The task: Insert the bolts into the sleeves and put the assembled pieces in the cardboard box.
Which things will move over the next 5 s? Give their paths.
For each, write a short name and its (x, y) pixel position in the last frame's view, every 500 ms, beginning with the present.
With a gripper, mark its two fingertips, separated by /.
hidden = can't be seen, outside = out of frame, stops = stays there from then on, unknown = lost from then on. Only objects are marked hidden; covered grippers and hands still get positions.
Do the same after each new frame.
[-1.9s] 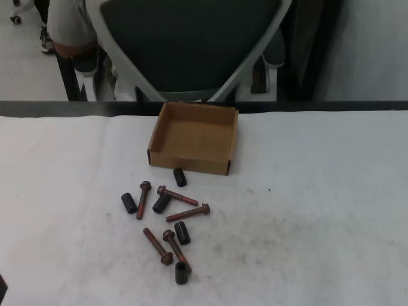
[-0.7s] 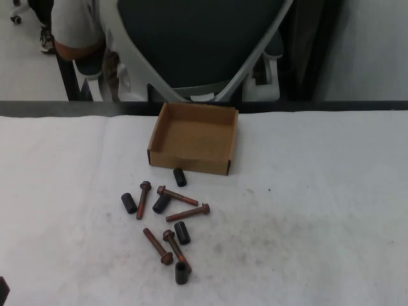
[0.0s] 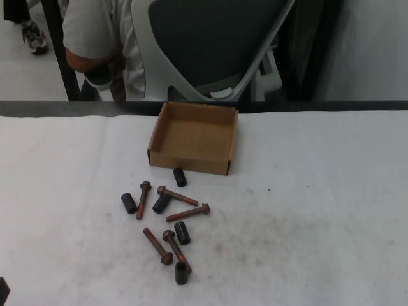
left gripper: (6, 284)/(2, 281) (16, 262)/(10, 259) (26, 241)/(18, 237) (38, 220)/(31, 215) (65, 198)/(58, 193) (106, 187)/(96, 181) (152, 192)/(144, 176) (175, 204)/(173, 175) (184, 212)/(187, 183) (184, 225)/(192, 196) (186, 223)/(191, 206)
right gripper: outside outside outside (369, 250)/(375, 242) (308, 253)/(313, 245) (258, 257)/(264, 249) (231, 262)/(238, 253) (237, 272)/(249, 261) (239, 275)/(252, 262) (241, 280)/(255, 260) (242, 282)/(256, 259)

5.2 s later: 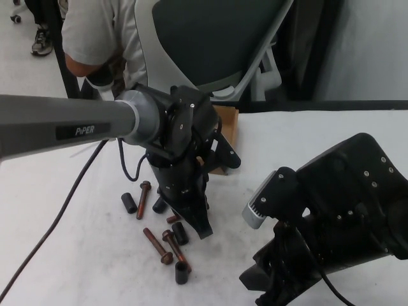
rusty flange bolt: (187, 213) (186, 207) (181, 187) (173, 169) (147, 135) (113, 103) (114, 103) (97, 99) (95, 100) (97, 103) (98, 105)
left gripper: (187, 217)/(189, 209) (190, 207)/(187, 200) (187, 185)/(183, 178) (178, 167)/(173, 162) (150, 135)/(145, 128) (117, 105)/(111, 97) (117, 106)/(111, 97) (102, 101)/(96, 92) (100, 103)/(94, 93) (102, 106)/(96, 96) (103, 108)/(97, 98)
right gripper: (242, 282)/(256, 259) (227, 299)/(240, 274) (201, 297)/(212, 274) (200, 299)/(210, 276) (189, 293)/(199, 270) (185, 286)/(197, 266) (179, 284)/(193, 265) (173, 280)/(185, 263) (173, 281)/(183, 267) (183, 282)/(191, 268) (202, 281)/(206, 267)

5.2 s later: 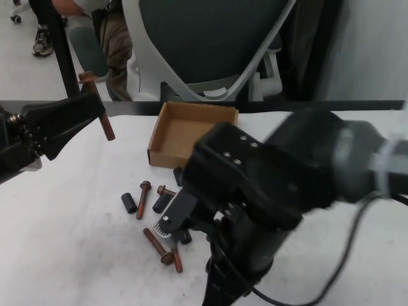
rusty flange bolt: (98, 105) (98, 105) (98, 105) (98, 105) (98, 107) (94, 113) (125, 139) (189, 178) (210, 185) (214, 181) (210, 168)
black cylindrical sleeve: hidden hidden hidden hidden hidden hidden hidden (249, 289) (247, 274) (225, 261) (218, 250)
left gripper: (103, 109)/(97, 98) (103, 109)/(97, 98) (103, 109)/(97, 98) (103, 109)/(97, 98) (103, 110)/(96, 100) (99, 117)/(93, 106) (129, 143)/(124, 131) (192, 184)/(188, 169) (215, 190)/(210, 176) (219, 186)/(213, 171) (216, 173)/(210, 159)
right gripper: (210, 281)/(212, 266) (210, 290)/(215, 276) (208, 287)/(214, 274) (202, 291)/(208, 278) (200, 296)/(206, 283) (214, 302)/(219, 290) (226, 305)/(232, 291) (238, 300)/(248, 282) (235, 285)/(245, 264) (212, 270)/(223, 250) (206, 257)/(218, 238)

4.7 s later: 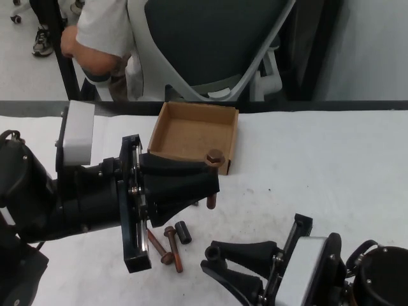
rusty flange bolt: (214, 178) (208, 161) (208, 159) (209, 161) (211, 166) (211, 167) (211, 169) (212, 173) (212, 180) (216, 182) (220, 184)
black cylindrical sleeve: (215, 258) (221, 244) (218, 224) (217, 207) (216, 199) (214, 199) (211, 201) (211, 201) (212, 196) (217, 185) (219, 183)
left gripper: (218, 184)/(212, 169) (214, 166)/(208, 152) (214, 164)/(208, 150) (215, 166)/(209, 151) (216, 170)/(210, 155) (217, 171)/(211, 156) (217, 174)/(211, 158) (216, 181)/(211, 164) (218, 190)/(209, 168) (217, 192)/(204, 162) (200, 175)/(185, 148)
right gripper: (203, 266)/(214, 246) (208, 251)/(221, 233) (205, 230)/(218, 213) (203, 213)/(218, 196) (202, 204)/(217, 186) (200, 204)/(216, 187) (197, 207)/(214, 190) (196, 208)/(214, 190) (199, 204)/(216, 186) (206, 194)/(221, 175) (207, 189)/(221, 171)

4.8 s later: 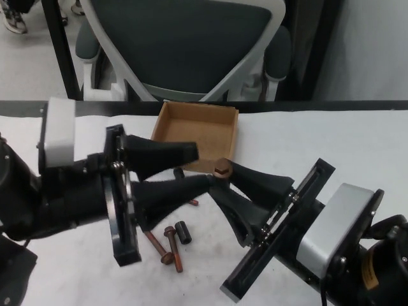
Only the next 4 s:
rusty flange bolt: (221, 181) (217, 190) (220, 158) (221, 124) (211, 125) (204, 131) (207, 139) (212, 138) (210, 146)
black cylindrical sleeve: (221, 180) (216, 186) (219, 154) (220, 121) (210, 122) (203, 129) (206, 136) (211, 135) (211, 146)
left gripper: (210, 183)/(196, 152) (184, 163)/(168, 143) (179, 161)/(161, 149) (177, 164)/(158, 155) (166, 163)/(147, 150) (158, 164)/(147, 148) (154, 176)/(146, 168) (151, 191)/(126, 194) (143, 185)/(117, 192)
right gripper: (210, 187)/(226, 166) (203, 191)/(215, 178) (206, 160)/(213, 148) (208, 129)/(212, 115) (201, 126)/(205, 116) (196, 131)/(201, 122) (199, 139)/(204, 129) (204, 135)/(210, 124) (203, 137)/(210, 123)

